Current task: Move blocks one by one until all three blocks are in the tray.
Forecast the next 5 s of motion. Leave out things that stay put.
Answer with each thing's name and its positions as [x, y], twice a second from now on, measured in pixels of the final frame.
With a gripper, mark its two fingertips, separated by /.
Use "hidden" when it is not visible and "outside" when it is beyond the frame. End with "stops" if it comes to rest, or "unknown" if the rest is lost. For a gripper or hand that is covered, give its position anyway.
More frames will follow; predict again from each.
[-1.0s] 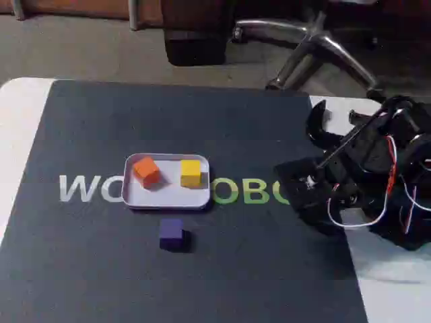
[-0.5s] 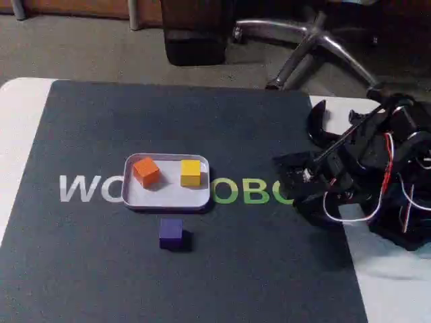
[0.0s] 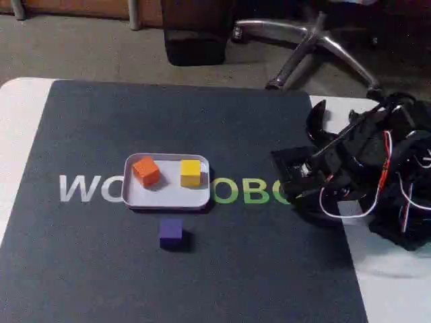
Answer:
purple cube: [171, 233] [171, 233] [171, 233] [171, 233] [171, 233] [171, 233] [171, 232] [169, 233] [169, 233] [172, 218] [176, 193]
gripper: [288, 204]/[288, 204] [301, 197]/[301, 197] [301, 189]/[301, 190] [238, 199]/[238, 199] [208, 219]/[207, 222] [184, 225]/[180, 239] [179, 218]/[172, 239] [169, 221]/[161, 245] [167, 220]/[158, 244] [168, 222]/[163, 239] [164, 217]/[158, 234]

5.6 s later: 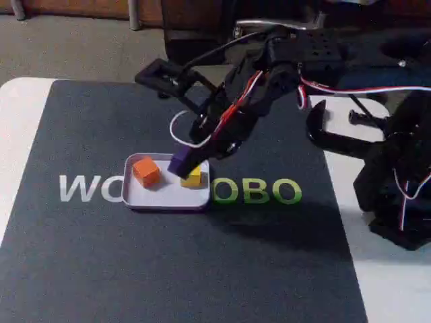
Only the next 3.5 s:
purple cube: [181, 163] [171, 170] [157, 190] [153, 187] stops
gripper: [186, 162]/[179, 173] [174, 167]/[167, 179] [174, 167]/[164, 185] [193, 172]/[191, 194] [225, 179]/[228, 198] [265, 186]/[269, 199] [287, 199]/[287, 199] [297, 205]/[297, 205]

